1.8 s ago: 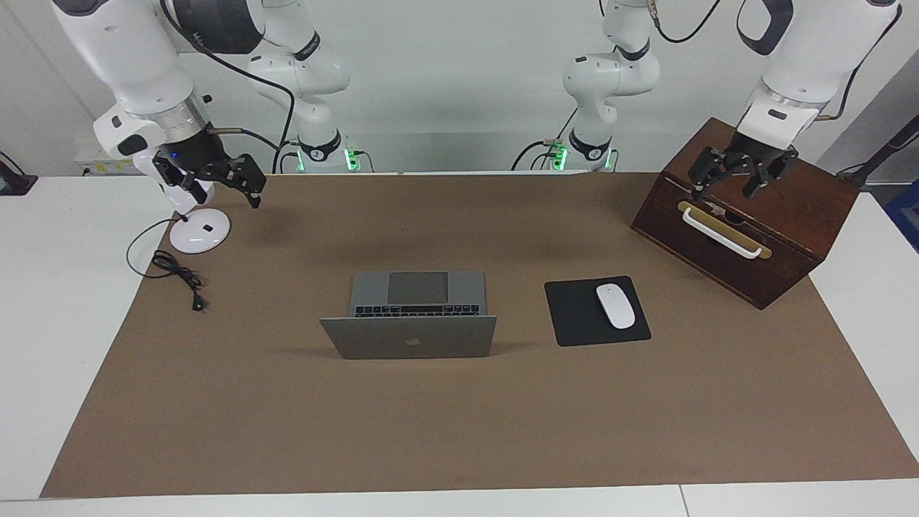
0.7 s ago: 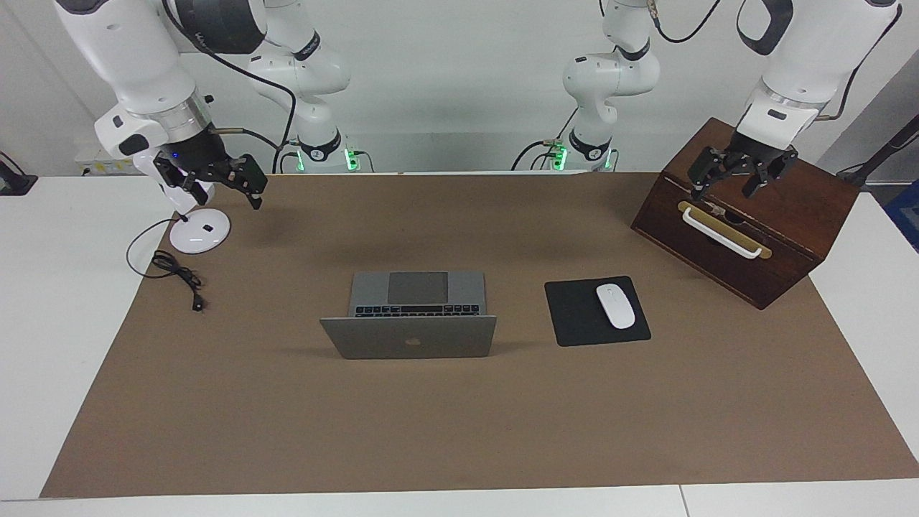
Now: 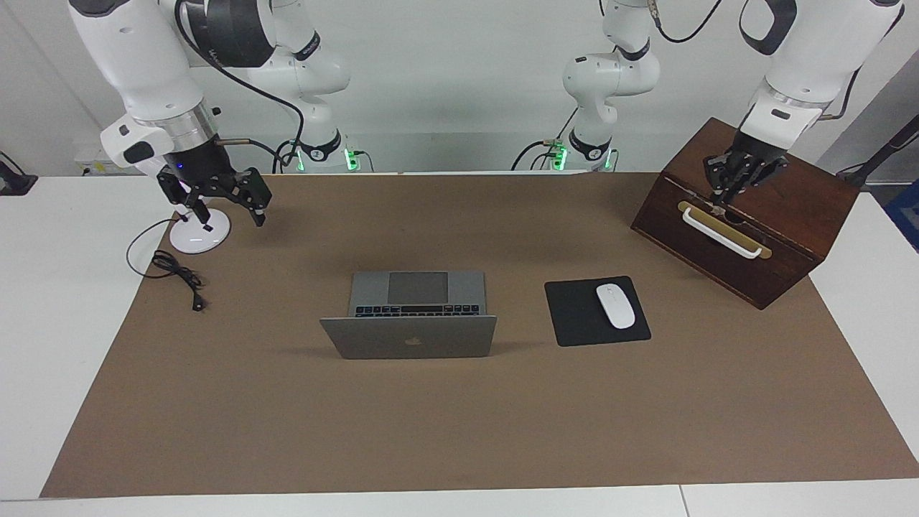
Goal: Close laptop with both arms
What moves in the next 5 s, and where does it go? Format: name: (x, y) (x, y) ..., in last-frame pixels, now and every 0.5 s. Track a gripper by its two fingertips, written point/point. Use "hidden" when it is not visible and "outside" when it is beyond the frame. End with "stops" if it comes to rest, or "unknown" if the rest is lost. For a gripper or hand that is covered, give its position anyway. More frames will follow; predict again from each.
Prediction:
robot's left gripper: (715, 200)/(729, 198) (726, 204)/(726, 204) (708, 221)/(709, 221) (629, 235)/(629, 235) (554, 218)/(554, 218) (520, 215)/(520, 215) (485, 234)/(485, 234) (481, 251)/(482, 251) (479, 266)/(479, 266) (481, 283)/(481, 283) (483, 289)/(483, 290)
robot's right gripper: (207, 220)/(258, 223) (215, 233)/(267, 228) (227, 244)/(272, 236) (276, 265)/(279, 264) (305, 292)/(305, 292) (319, 329)/(319, 329) (335, 355)/(336, 355) (342, 359)/(343, 359) (358, 358)/(359, 358) stops

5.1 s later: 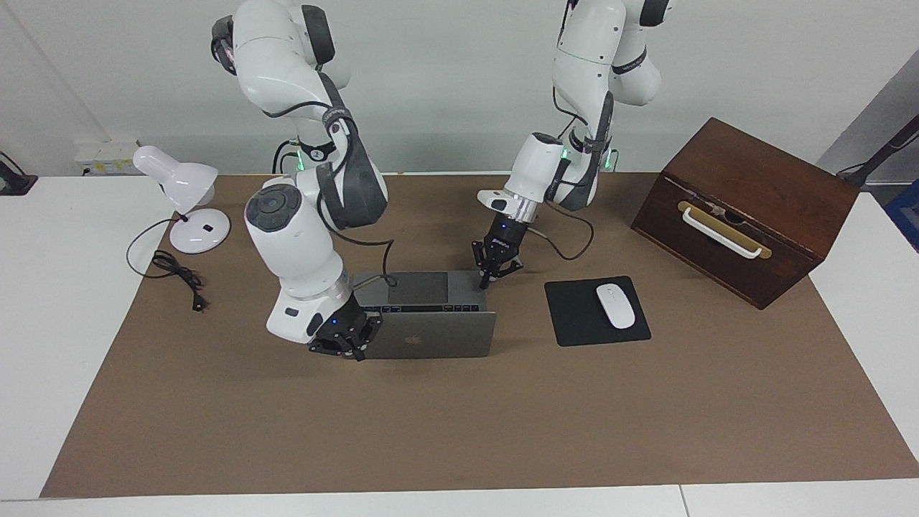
robot's right gripper: (359, 357)/(359, 357) (359, 354)/(359, 354) (362, 350)/(362, 350) (362, 337)/(363, 337) (365, 326)/(365, 325) (373, 317)/(373, 316) (373, 311)/(374, 311) (372, 309)/(373, 309) (372, 309)/(372, 309) (371, 306)/(372, 306) (364, 292)/(365, 292)

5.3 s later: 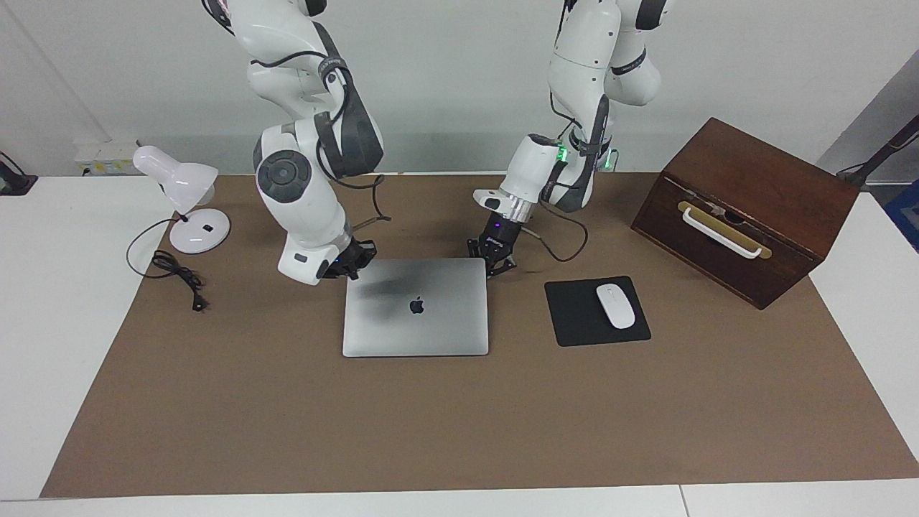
robot's left gripper: (477, 287)/(477, 287) (482, 278)/(483, 278) (494, 259)/(494, 259) (520, 221)/(520, 221) (583, 168)/(587, 169) (653, 149)/(696, 156) (695, 145)/(734, 144) (718, 168)/(758, 163) (693, 184)/(732, 177) (697, 174)/(739, 169) (710, 176)/(752, 170)
robot's right gripper: (352, 276)/(353, 276) (310, 240)/(320, 237) (261, 219)/(306, 209) (247, 220)/(295, 210) (227, 223)/(276, 215) (219, 221)/(271, 214) (213, 221)/(265, 215) (197, 218)/(250, 214) (184, 212)/(238, 208) stops

